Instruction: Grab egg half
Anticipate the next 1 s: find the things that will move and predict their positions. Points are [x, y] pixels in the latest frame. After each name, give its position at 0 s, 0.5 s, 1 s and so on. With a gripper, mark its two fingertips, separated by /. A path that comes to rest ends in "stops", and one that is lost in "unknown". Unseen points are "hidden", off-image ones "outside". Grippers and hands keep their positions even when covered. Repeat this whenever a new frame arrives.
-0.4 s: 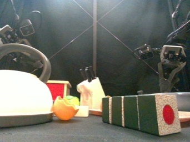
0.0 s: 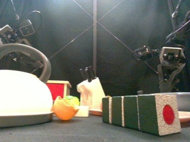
right gripper: [162, 100]/[164, 100] [161, 103]/[163, 103] [161, 105]/[164, 105]

